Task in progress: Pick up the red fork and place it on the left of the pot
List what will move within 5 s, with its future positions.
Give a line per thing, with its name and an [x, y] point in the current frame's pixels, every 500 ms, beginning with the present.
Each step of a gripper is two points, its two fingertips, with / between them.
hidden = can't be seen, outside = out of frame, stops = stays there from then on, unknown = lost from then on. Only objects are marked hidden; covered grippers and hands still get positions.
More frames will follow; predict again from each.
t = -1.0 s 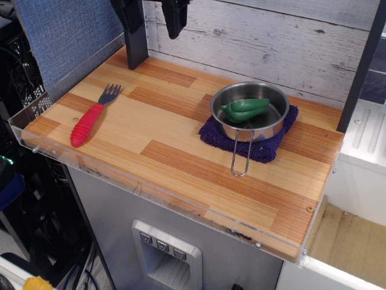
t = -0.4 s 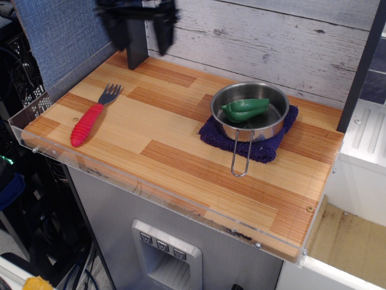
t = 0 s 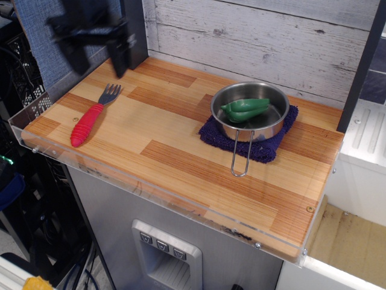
red-handled fork: [95, 115] [96, 117] [97, 120] [98, 122] [114, 117] [135, 110] [155, 103] [174, 101] [187, 109] stops
black robot gripper: [81, 74]/[120, 77] [84, 90]/[116, 94] [86, 106]/[111, 111] [89, 122]/[107, 128] [105, 120]/[122, 126] [124, 114]/[141, 120] [143, 108]/[161, 114] [163, 106]/[181, 113] [176, 113]/[194, 120] [174, 112]/[192, 119] [167, 103]/[190, 110]

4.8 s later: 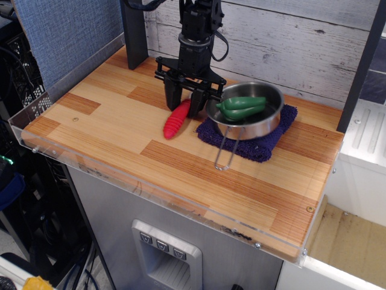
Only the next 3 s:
black robot gripper: [173, 111]/[192, 118] [159, 92]/[187, 99] [146, 73]/[182, 80] [140, 65]/[178, 72] stops

